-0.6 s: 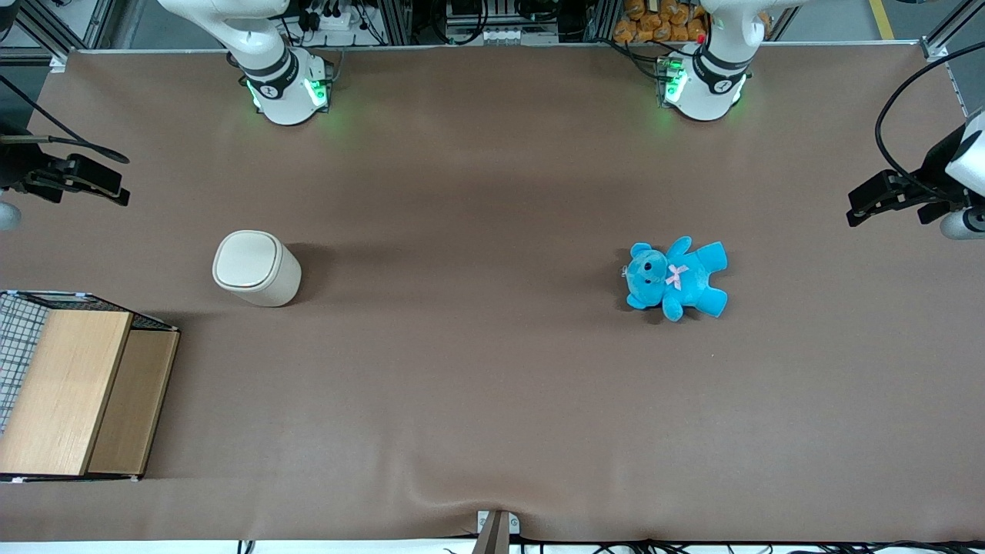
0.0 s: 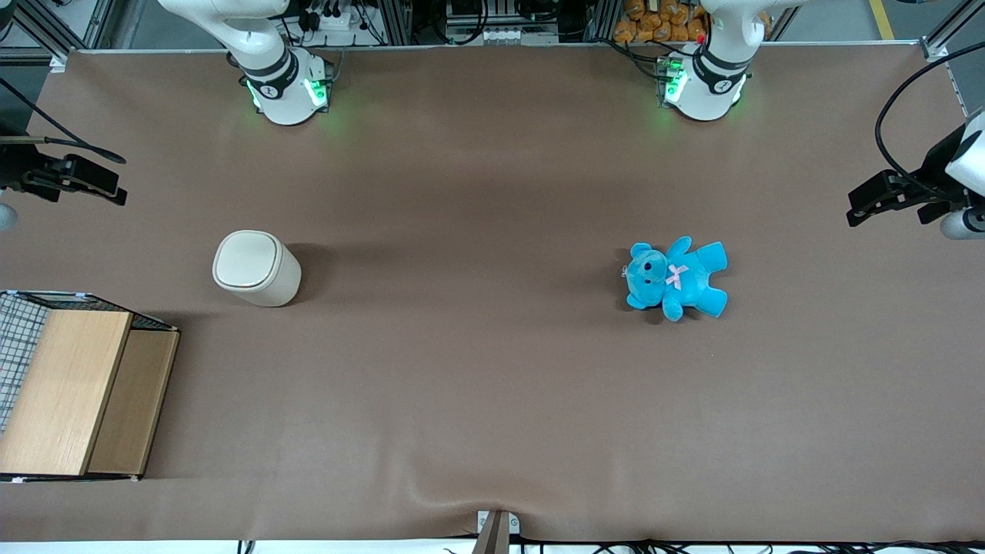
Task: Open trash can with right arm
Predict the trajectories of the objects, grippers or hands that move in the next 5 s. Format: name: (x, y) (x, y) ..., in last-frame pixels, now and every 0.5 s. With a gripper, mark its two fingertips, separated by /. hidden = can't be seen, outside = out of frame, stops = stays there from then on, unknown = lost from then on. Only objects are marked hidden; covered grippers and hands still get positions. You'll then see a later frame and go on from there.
left gripper: (125, 200)/(126, 194) (139, 206)/(140, 200) (152, 211)/(154, 206) (168, 215)/(169, 211) (188, 218)/(189, 212) (202, 232)/(203, 227) (214, 244)/(216, 239) (225, 252)/(226, 248) stops

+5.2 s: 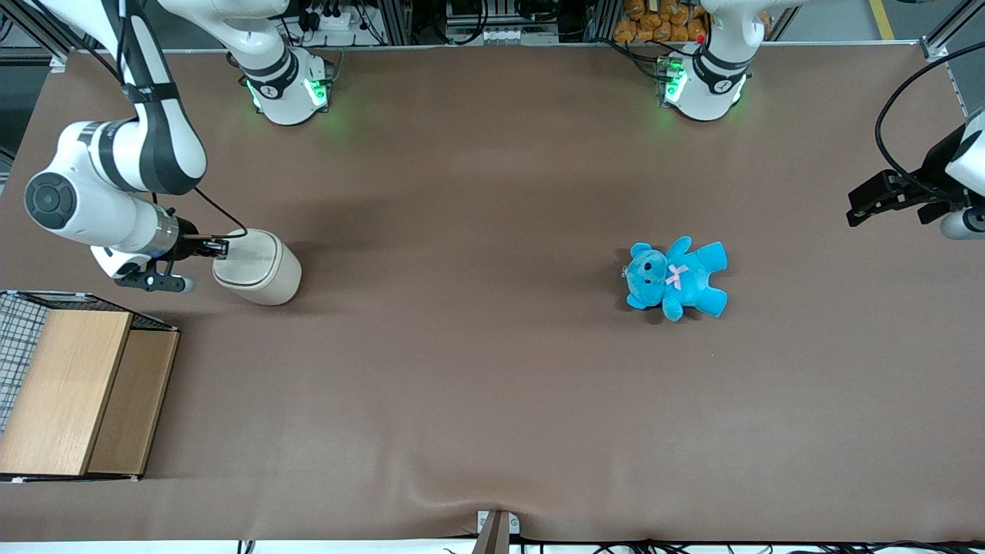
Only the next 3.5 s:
left gripper: (226, 254)/(228, 249) (219, 247)/(220, 242) (210, 237)/(211, 232) (196, 229)/(197, 224) (172, 225)/(174, 218) (140, 208)/(143, 201) (109, 191)/(112, 183) (103, 192)/(106, 184)

